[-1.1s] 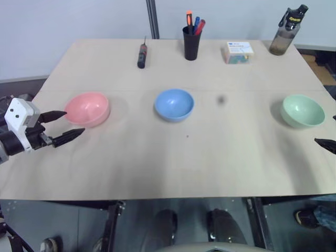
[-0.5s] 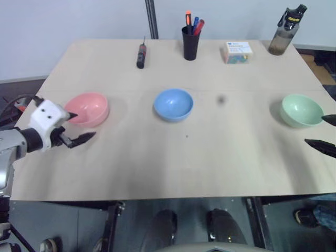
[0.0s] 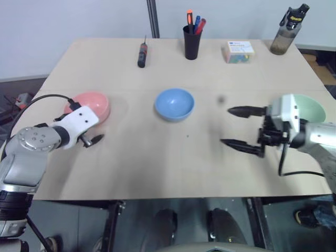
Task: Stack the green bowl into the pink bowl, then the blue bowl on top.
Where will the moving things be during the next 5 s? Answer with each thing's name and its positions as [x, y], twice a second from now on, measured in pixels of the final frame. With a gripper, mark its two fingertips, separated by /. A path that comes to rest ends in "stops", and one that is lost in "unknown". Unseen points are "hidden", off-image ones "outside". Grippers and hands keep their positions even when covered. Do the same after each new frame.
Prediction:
pink bowl: [87, 110] [109, 117] [136, 127] [175, 132] [191, 136] [195, 140] [196, 140] [197, 141] [197, 141] [198, 141] [205, 142]
green bowl: [302, 111] [302, 111] [302, 111] [302, 111] [302, 111] [302, 111] [302, 111] [303, 111] [286, 109] [213, 118] [209, 139]
left gripper: [88, 117]/[104, 135] [111, 127]/[122, 140] [138, 143]/[142, 149] [173, 150]/[174, 154] [187, 154]/[187, 160] [185, 138]/[186, 148] [177, 105]/[182, 125] [177, 88]/[183, 113] [178, 91]/[185, 115] [170, 94]/[178, 117] [164, 95]/[172, 118]
right gripper: [227, 110]/[220, 140] [221, 110]/[213, 139] [230, 111]/[220, 138] [241, 112]/[228, 139] [247, 113]/[232, 139] [260, 112]/[244, 134] [279, 110]/[262, 126] [289, 110]/[276, 118] [270, 116]/[265, 119] [209, 126]/[203, 136] [214, 115]/[203, 141]

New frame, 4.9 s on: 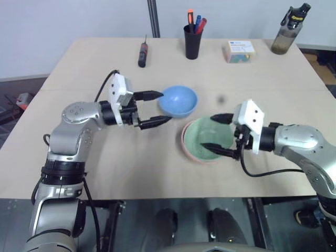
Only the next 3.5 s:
pink bowl: [204, 142] [208, 144] [200, 143] [198, 144] stops
green bowl: [208, 139] [212, 141] [204, 140] [202, 140] [199, 140] [201, 140] [198, 141] [198, 141]
blue bowl: [177, 101] [177, 101] [178, 100] [178, 93] [197, 99] [198, 127] [194, 136] [194, 137]
left gripper: [164, 94]/[172, 118] [167, 95]/[170, 119] [173, 106]/[173, 116] [177, 108]/[178, 112] [188, 114]/[192, 122] [201, 113]/[194, 138] [190, 103]/[189, 128] [168, 91]/[180, 111]
right gripper: [210, 118]/[200, 144] [230, 104]/[215, 128] [238, 101]/[220, 126] [253, 106]/[233, 130] [284, 118]/[260, 140] [285, 122]/[261, 144] [281, 123]/[259, 145] [282, 124]/[263, 144]

